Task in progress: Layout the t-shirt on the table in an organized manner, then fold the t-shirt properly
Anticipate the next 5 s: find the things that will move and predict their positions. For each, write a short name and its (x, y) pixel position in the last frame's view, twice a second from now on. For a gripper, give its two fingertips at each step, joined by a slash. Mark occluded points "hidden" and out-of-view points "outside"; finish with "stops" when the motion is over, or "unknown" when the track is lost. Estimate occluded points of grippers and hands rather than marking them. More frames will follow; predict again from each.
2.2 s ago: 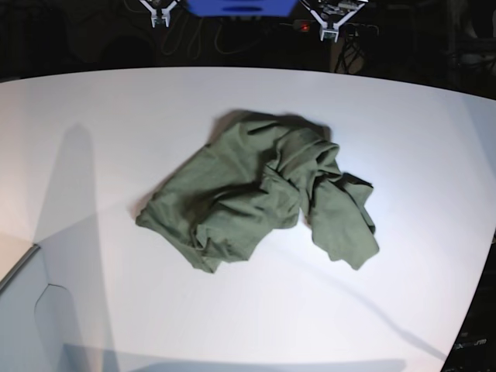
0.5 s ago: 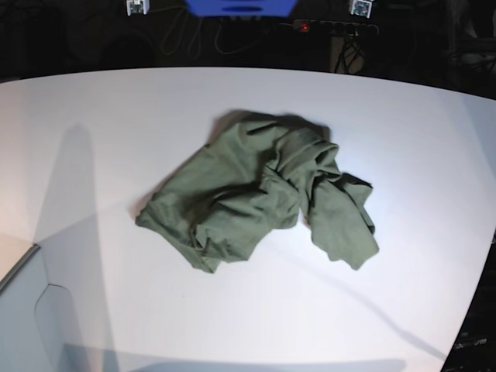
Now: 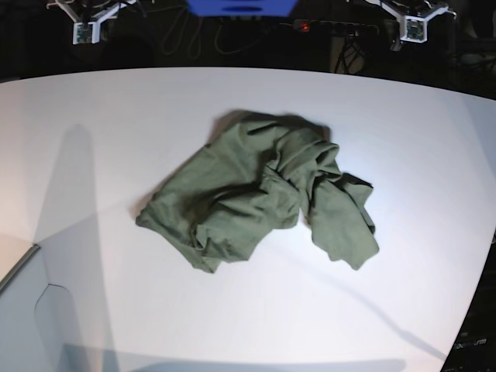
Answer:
green t-shirt: (260, 192) (260, 192) (260, 192) (260, 192) (260, 192) (260, 192) (260, 192) (259, 193) (258, 193) (225, 206) (208, 205)
robot's left gripper: (392, 43)/(392, 43) (420, 72)/(417, 72) (433, 123)/(414, 125) (441, 145)/(397, 152) (442, 172)/(401, 182) (428, 168)/(393, 181) (424, 174)/(390, 187) (428, 167)/(394, 181) (428, 162)/(394, 174) (430, 174)/(394, 186) (367, 170)/(329, 175)
robot's right gripper: (108, 36)/(107, 36) (112, 97)/(110, 97) (169, 164)/(167, 164) (205, 186)/(173, 191) (202, 222)/(172, 227) (213, 210)/(184, 214) (213, 225)/(185, 229) (206, 230)/(194, 231) (179, 241)/(178, 241) (71, 209)/(70, 208) (57, 194)/(56, 193)

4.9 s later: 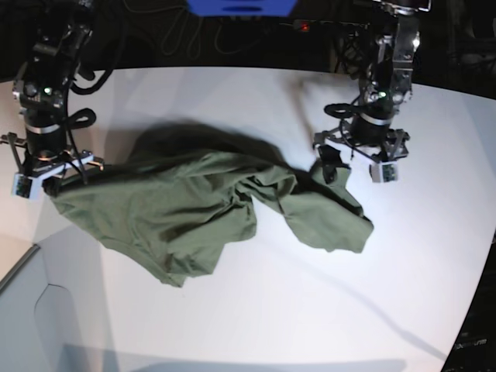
green t-shirt: (208, 205) (208, 205) (231, 192) (245, 173) (247, 170) (247, 170) (247, 170) (257, 183) (257, 202) (243, 215) (243, 215)
robot's left gripper: (372, 173)/(333, 178) (350, 174)/(338, 176) (422, 156)/(420, 157) (432, 103)/(430, 103) (453, 123)/(423, 132) (449, 163)/(426, 179) (437, 168)/(417, 184) (453, 255)/(452, 255) (429, 320)/(427, 323) (442, 263)/(419, 288) (416, 212)/(387, 230)
robot's right gripper: (56, 194)/(55, 194) (57, 193)/(56, 193) (61, 194)/(60, 193) (67, 173)/(66, 172) (70, 175)/(69, 174) (86, 179)/(85, 178) (91, 177)/(90, 176) (85, 177)/(84, 177) (74, 170)/(73, 170) (84, 174)/(83, 174) (101, 169)/(100, 169)

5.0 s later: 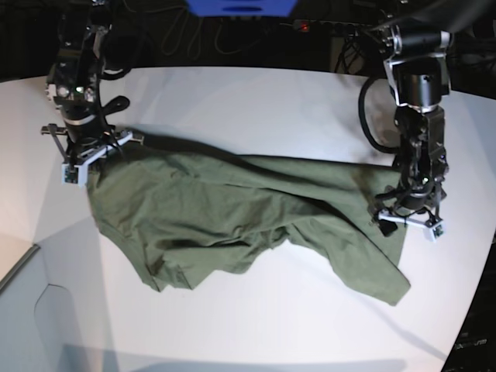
green t-shirt: (243, 215) (243, 215) (246, 211) (251, 205) (253, 199) (253, 199) (253, 199) (256, 197) (266, 188) (268, 175) (269, 174)
robot's left gripper: (416, 212)/(387, 230) (408, 205)/(395, 212) (408, 221)/(407, 221) (430, 191)/(426, 194) (436, 166)/(430, 170) (434, 186)/(420, 197) (425, 183)/(416, 190) (429, 186)/(429, 187) (462, 112)/(461, 112) (463, 94)/(462, 94) (453, 104)/(453, 105)
robot's right gripper: (101, 169)/(100, 169) (100, 173)/(99, 173) (100, 174)/(99, 174) (100, 173)/(99, 173) (100, 173)/(99, 173) (101, 170)/(100, 170) (100, 168)/(99, 168) (100, 169)/(99, 169) (100, 156)/(99, 156) (102, 128)/(101, 128) (115, 137)/(114, 137)

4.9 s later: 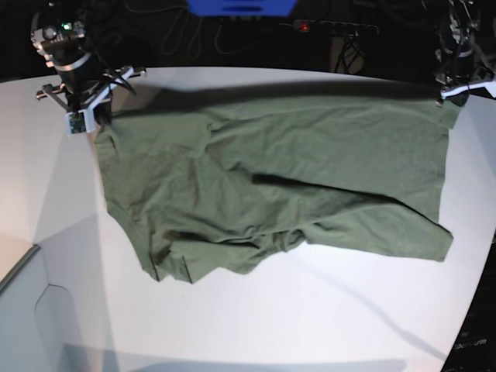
green t-shirt: (268, 174) (270, 182) (262, 207) (248, 231) (248, 225) (247, 219) (255, 192) (253, 181) (250, 172) stops
robot's left gripper: (460, 101)/(459, 102) (428, 151)/(428, 151) (399, 216)/(398, 217) (375, 261)/(375, 261) (410, 235)/(410, 235) (450, 171)/(450, 171) (456, 121)/(456, 121) (455, 108)/(452, 113) (468, 119)/(464, 126) (440, 176)/(436, 184) (437, 186)/(418, 210)
robot's right gripper: (109, 123)/(108, 123) (138, 164)/(138, 164) (155, 201)/(154, 201) (125, 228)/(124, 228) (80, 198)/(80, 198) (69, 170)/(68, 170) (81, 131)/(80, 131) (85, 103)/(83, 103) (78, 105)/(72, 105) (102, 212)/(80, 214) (126, 242)/(105, 240)

